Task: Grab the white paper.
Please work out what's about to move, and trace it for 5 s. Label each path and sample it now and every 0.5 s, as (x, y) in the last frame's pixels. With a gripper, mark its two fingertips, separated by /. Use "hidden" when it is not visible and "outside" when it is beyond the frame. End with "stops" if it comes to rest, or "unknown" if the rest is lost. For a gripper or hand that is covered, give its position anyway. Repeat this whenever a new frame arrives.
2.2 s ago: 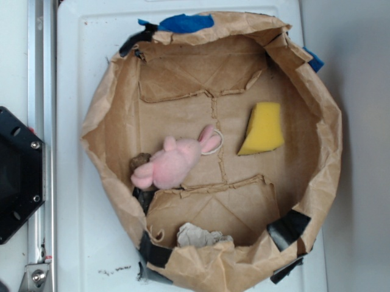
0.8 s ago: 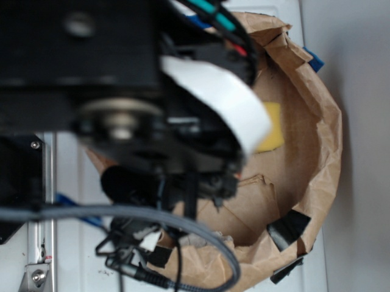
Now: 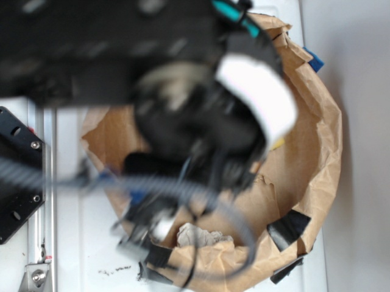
black robot gripper: (174, 189)/(238, 161) (208, 147)/(265, 111) (225, 137)/(282, 103) (208, 152)/(267, 124) (196, 163)/(257, 142) (195, 173)/(257, 162) (200, 194)/(268, 195) (187, 201)/(258, 205) (175, 208)/(250, 215) (173, 215)/(247, 223) (175, 230)/(246, 236)

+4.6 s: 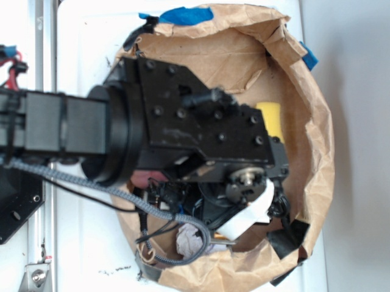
crumpled white paper: (202, 242) (201, 246) (200, 249) (199, 249) (203, 254) (206, 258) (195, 252) (190, 247) stops
pink plush bunny: (174, 160) (174, 160) (174, 160) (174, 160) (172, 156) (171, 155) (171, 157) (169, 155) stops
black robot gripper: (172, 216)/(247, 225) (176, 234)/(245, 239) (176, 239)/(241, 249) (178, 241)/(233, 254) (188, 247)/(225, 256) (193, 249)/(220, 257) (189, 240)/(225, 247) (185, 204)/(226, 200) (182, 177)/(226, 163) (180, 188)/(231, 174) (202, 187)/(260, 180)

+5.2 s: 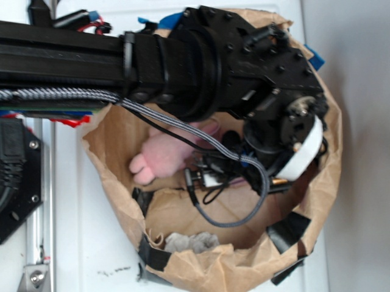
crumpled white paper: (191, 245) (191, 245) (189, 253) (190, 259) (192, 265) (195, 268) (191, 265) (199, 228) (214, 184) (210, 176) (206, 168)
black robot gripper: (213, 186)/(274, 181) (188, 221)/(251, 228) (174, 240)/(238, 255) (174, 244)/(233, 266) (177, 251)/(222, 271) (184, 256)/(215, 268) (184, 254)/(210, 263) (189, 218)/(214, 223) (202, 178)/(227, 172) (198, 172)/(222, 166) (194, 167)/(218, 161)

